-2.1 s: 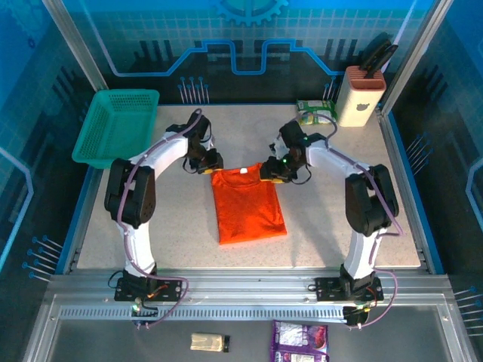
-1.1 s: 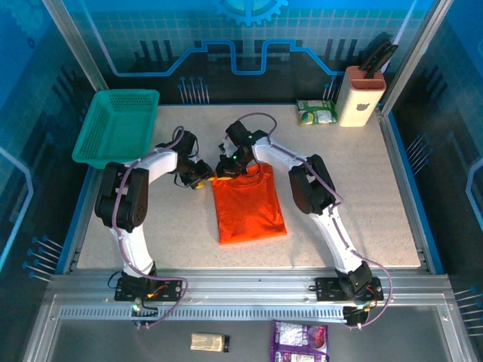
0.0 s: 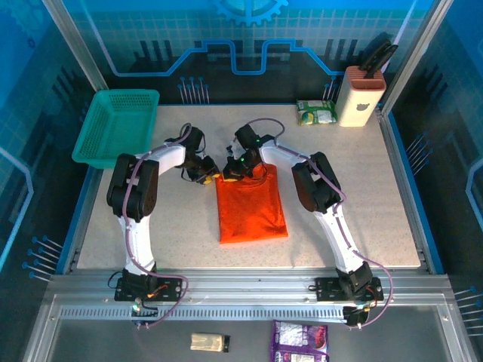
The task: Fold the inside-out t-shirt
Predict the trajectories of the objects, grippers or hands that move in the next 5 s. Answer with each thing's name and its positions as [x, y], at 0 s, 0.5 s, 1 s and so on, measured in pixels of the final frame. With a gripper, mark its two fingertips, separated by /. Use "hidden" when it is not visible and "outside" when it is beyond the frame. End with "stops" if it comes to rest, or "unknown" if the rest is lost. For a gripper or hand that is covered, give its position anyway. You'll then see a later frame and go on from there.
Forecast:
robot's left gripper: [213, 180]/[218, 177] [215, 179]/[220, 176] [218, 179]/[221, 178] [220, 180]/[226, 177] [223, 179]/[225, 178] [224, 178]/[224, 178] [225, 178]/[225, 178] [226, 177]/[226, 177] [226, 177]/[226, 177] [226, 177]/[226, 177] [221, 181]/[229, 178]
robot's right gripper: [225, 181]/[225, 181] [226, 181]/[226, 181] [227, 180]/[227, 180] [230, 179]/[230, 179] [230, 179]/[230, 179] [234, 171]/[238, 172] [284, 176]/[291, 178] [281, 179]/[287, 180] [273, 181]/[282, 183] [275, 183]/[278, 183] [275, 182]/[277, 183]

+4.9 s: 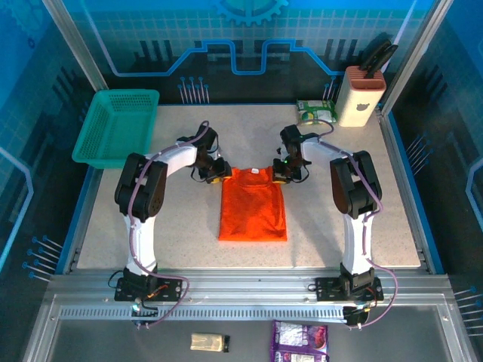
orange t-shirt: [253, 204] [253, 204] [255, 205] [256, 205] [256, 204] [256, 201] [254, 175] [254, 135] [253, 139] [247, 183] [242, 179]
robot's left gripper: [221, 181]/[229, 178] [221, 181]/[227, 180] [228, 181]/[228, 181] [228, 181]/[228, 181] [228, 181]/[228, 181] [227, 179]/[227, 179] [222, 146]/[222, 146] [221, 114]/[221, 114] [222, 143]/[223, 143] [220, 180]/[220, 180] [215, 168]/[215, 168]
robot's right gripper: [275, 182]/[277, 183] [275, 182]/[277, 183] [276, 182]/[280, 183] [279, 180]/[286, 181] [280, 183]/[284, 183] [279, 178]/[280, 178] [277, 146]/[278, 146] [284, 113]/[285, 112] [283, 142]/[283, 141] [271, 194]/[271, 194] [268, 178]/[268, 178]

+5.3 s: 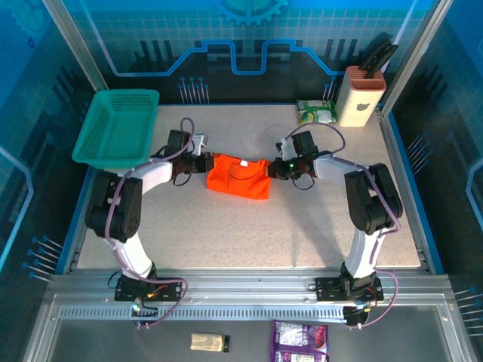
orange t-shirt: [239, 176] [243, 175] [246, 174] [247, 174] [248, 174] [248, 174] [248, 174] [248, 174] [248, 174] [255, 172] [291, 161]
robot's left gripper: [213, 163]/[214, 163] [219, 157]/[219, 157] [216, 166]/[221, 165] [216, 160]/[222, 159] [226, 185]/[228, 185] [228, 169]/[231, 169] [232, 161]/[232, 161] [231, 160]/[235, 159] [229, 148]/[233, 146] [224, 159]/[229, 157] [216, 166]/[220, 165]
robot's right gripper: [267, 174]/[267, 174] [273, 176]/[274, 176] [275, 175]/[279, 177] [273, 156]/[280, 161] [264, 160]/[267, 165] [259, 155]/[263, 159] [248, 182]/[253, 186] [258, 175]/[264, 180] [275, 170]/[285, 175] [272, 175]/[278, 178] [294, 166]/[294, 166]

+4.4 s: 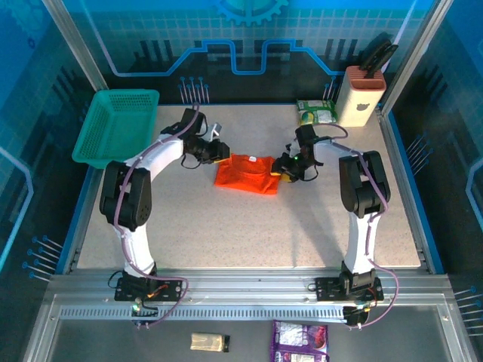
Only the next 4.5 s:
orange t-shirt: [248, 174] [284, 163] [319, 152] [343, 144] [349, 143] [354, 143] stops
robot's left gripper: [225, 158]/[230, 157] [218, 164]/[223, 162] [206, 177]/[211, 175] [199, 189]/[204, 187] [187, 190]/[193, 188] [164, 185]/[186, 179] [149, 177]/[174, 172] [157, 173]/[181, 172] [159, 169]/[184, 170] [159, 169]/[184, 170]
robot's right gripper: [272, 174]/[279, 179] [285, 171]/[285, 171] [342, 151]/[342, 151] [372, 142]/[372, 142] [375, 142]/[381, 143] [349, 138]/[376, 139] [313, 175]/[337, 173] [312, 174]/[337, 170] [312, 170]/[337, 166] [312, 170]/[337, 166]

